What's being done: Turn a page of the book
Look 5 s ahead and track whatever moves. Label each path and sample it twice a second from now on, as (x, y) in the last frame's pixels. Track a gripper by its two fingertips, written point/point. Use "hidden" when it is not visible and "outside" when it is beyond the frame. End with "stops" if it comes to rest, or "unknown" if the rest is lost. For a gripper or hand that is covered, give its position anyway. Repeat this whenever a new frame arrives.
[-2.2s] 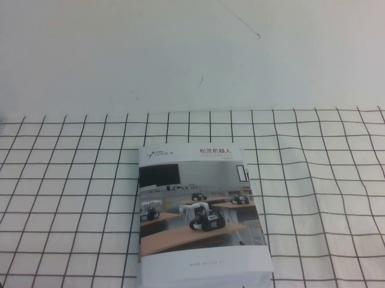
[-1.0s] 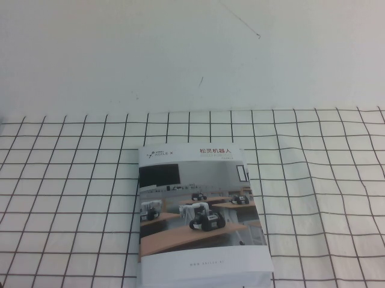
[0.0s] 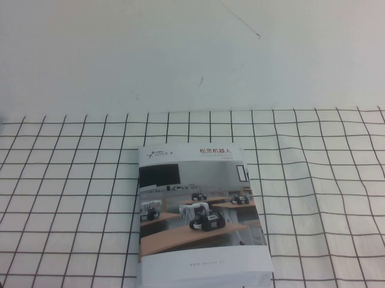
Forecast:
robot's left gripper: outside outside outside outside outside outside outside (15, 181)/(15, 181) (94, 203)/(94, 203) (140, 201)/(140, 201) (145, 198)/(146, 198)
robot's right gripper: outside outside outside outside outside outside outside outside outside (327, 199)/(328, 197) (263, 202)/(277, 197)

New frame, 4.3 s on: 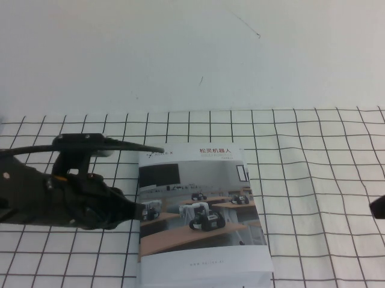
white robotics book: (202, 217) (202, 217) (202, 217) (202, 216) (202, 214) (201, 210) (200, 207) (199, 206) (198, 207) (185, 204) (165, 201)
robot's left gripper: (133, 211)/(133, 211) (144, 199)/(144, 199) (146, 207)/(146, 207) (147, 209)/(147, 209) (146, 208)/(146, 208) (144, 205)/(144, 205) (145, 198)/(145, 198) (154, 208)/(154, 208) (204, 260)/(204, 260) (154, 244)/(154, 244) (132, 256)/(132, 256)
robot's right gripper: (379, 211)/(379, 211) (279, 202)/(292, 195) (249, 201)/(262, 197) (244, 204)/(257, 201) (228, 201)/(240, 200) (218, 179)/(228, 178) (201, 157)/(208, 158) (183, 155)/(191, 154) (166, 160)/(174, 158) (151, 142)/(156, 137) (188, 155)/(195, 144)

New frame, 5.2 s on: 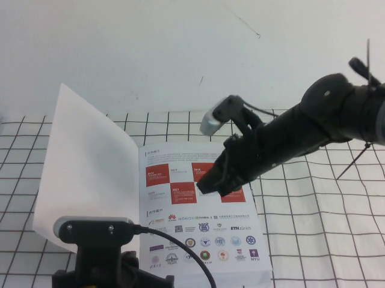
white robotics book: (157, 202) (150, 211) (145, 216) (142, 214) (136, 211) stops
robot's left gripper: (132, 256)/(132, 256) (121, 252)/(121, 252) (127, 278)/(127, 278) (130, 233)/(130, 233) (96, 138)/(97, 138) (84, 94)/(84, 94) (84, 94)/(85, 94) (85, 94)/(85, 94) (87, 95)/(87, 95) (53, 85)/(53, 85) outside
robot's right gripper: (201, 185)/(203, 183) (210, 216)/(210, 216) (212, 221)/(212, 221) (239, 145)/(239, 145) (373, 99)/(373, 99) outside outside outside stops

